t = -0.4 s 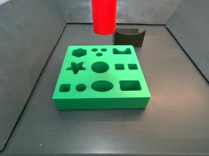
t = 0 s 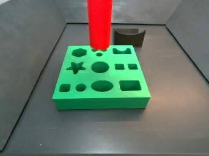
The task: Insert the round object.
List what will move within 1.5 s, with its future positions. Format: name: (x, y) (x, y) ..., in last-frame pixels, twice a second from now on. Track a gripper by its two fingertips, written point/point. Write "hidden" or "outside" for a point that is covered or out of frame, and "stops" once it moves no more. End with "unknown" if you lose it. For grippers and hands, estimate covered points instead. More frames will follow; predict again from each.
red cylinder: (100, 20) (95, 35) (97, 40) (103, 47)
gripper: outside (82, 23)/(107, 23) (84, 29)/(109, 29) (91, 37)/(115, 39)

